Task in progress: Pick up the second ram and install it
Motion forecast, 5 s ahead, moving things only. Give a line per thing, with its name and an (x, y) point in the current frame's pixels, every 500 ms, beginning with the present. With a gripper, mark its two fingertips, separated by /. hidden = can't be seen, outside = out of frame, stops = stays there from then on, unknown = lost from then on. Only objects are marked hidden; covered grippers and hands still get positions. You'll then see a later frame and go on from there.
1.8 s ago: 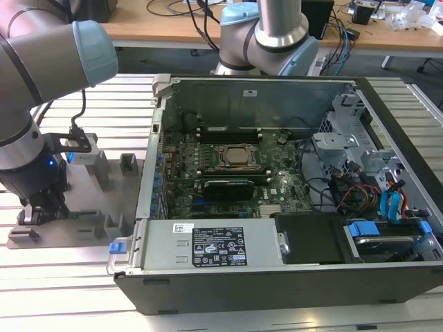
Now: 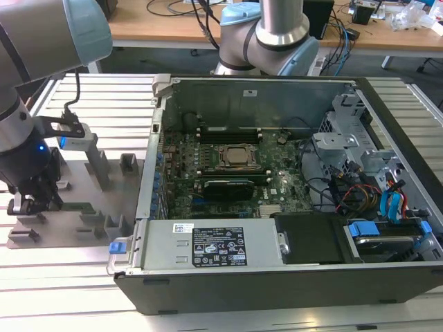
green RAM stick: (57, 207) (55, 206) (55, 205) (54, 205) (51, 201) (47, 198) (44, 195) (40, 191) (35, 185) (31, 179) (25, 170)
gripper: (58, 206)/(58, 208) (57, 205)/(57, 207) (57, 205)/(57, 207) (56, 204)/(56, 205) (54, 200)/(53, 201) (51, 196)/(50, 198) (49, 194)/(48, 195) (47, 190)/(46, 192) (42, 183)/(41, 185) (37, 177)/(36, 179) (30, 168)/(29, 169)

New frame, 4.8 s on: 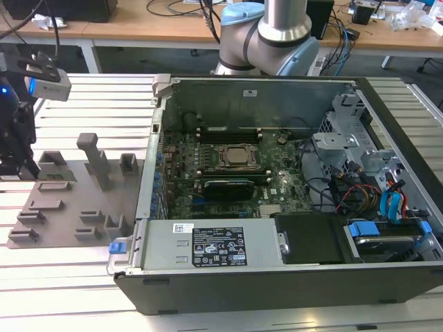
green RAM stick: (28, 176) (20, 163) (12, 150) (5, 136) (0, 126) (0, 120) (15, 120) (36, 120) (60, 120) (78, 120) (96, 120)
gripper: (34, 172)/(33, 174) (23, 158)/(22, 160) (15, 146)/(14, 148) (8, 137)/(7, 139) outside outside (22, 119)/(21, 120) (49, 119)/(48, 121) (71, 119)/(70, 121) (85, 119)/(84, 120) (104, 119)/(103, 120)

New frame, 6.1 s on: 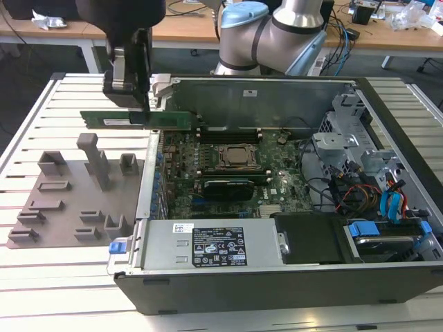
green RAM stick: (136, 120) (157, 119) (177, 118) (197, 117) (217, 116) (227, 117) (234, 118) (241, 119) (248, 120) (252, 123) (255, 126)
gripper: (143, 118)/(143, 120) (163, 118)/(163, 120) (189, 116)/(189, 118) (209, 115)/(209, 117) (224, 115)/(224, 116) (239, 111)/(240, 113) (243, 109)/(243, 111) (249, 112)/(249, 114) (253, 118)/(254, 119) (256, 124)/(256, 125) (259, 125)/(259, 126)

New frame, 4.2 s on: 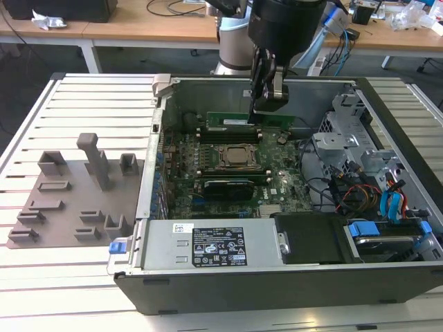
green RAM stick: (251, 120) (253, 125) (257, 125) (262, 123) (262, 123) (261, 124) (261, 125) (259, 133) (257, 140) (256, 145) (256, 148)
gripper: (254, 120)/(254, 122) (257, 125)/(257, 126) (262, 123)/(263, 124) (264, 122)/(265, 123) (264, 122)/(265, 123) (264, 122)/(265, 123) (264, 123)/(264, 125) (262, 133)/(262, 134) (260, 140)/(260, 142) (259, 144)/(259, 146) (259, 147)/(259, 149)

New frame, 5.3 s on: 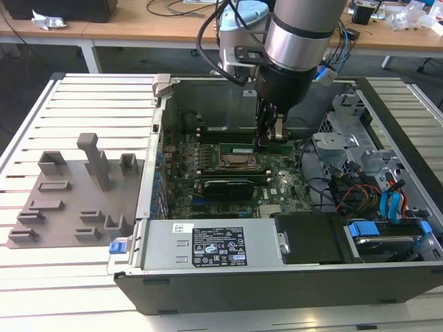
green RAM stick: (256, 149) (255, 154) (254, 158) (253, 161) (252, 165) (252, 167) (252, 169) (251, 173) (251, 169) (246, 168) (241, 168)
gripper: (258, 149)/(258, 150) (257, 153)/(258, 154) (256, 157)/(257, 159) (256, 161)/(256, 162) (255, 164)/(255, 165) (255, 166)/(255, 167) (254, 169)/(254, 171) (253, 172)/(253, 173) (253, 168)/(254, 169) (249, 166)/(249, 168) (239, 166)/(239, 168)

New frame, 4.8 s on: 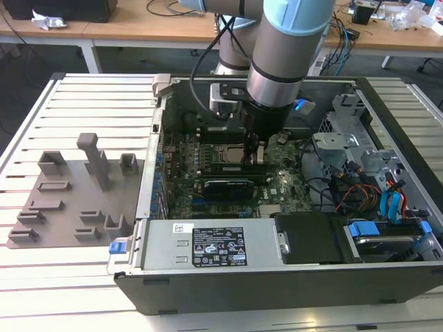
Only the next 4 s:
green RAM stick: (243, 168) (237, 168) stops

